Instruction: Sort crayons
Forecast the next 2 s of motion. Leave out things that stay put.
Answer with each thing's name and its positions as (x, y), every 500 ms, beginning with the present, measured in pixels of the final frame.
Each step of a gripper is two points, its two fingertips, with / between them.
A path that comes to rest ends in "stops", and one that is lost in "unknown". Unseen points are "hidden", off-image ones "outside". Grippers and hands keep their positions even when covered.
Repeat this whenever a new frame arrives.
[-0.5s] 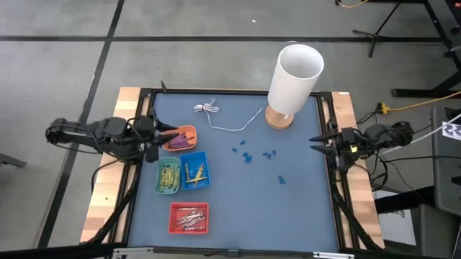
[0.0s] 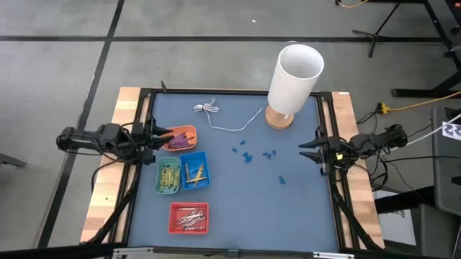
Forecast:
robot's right gripper: (300, 153)/(299, 147) (295, 149)/(295, 143) (290, 147)/(290, 141) stops

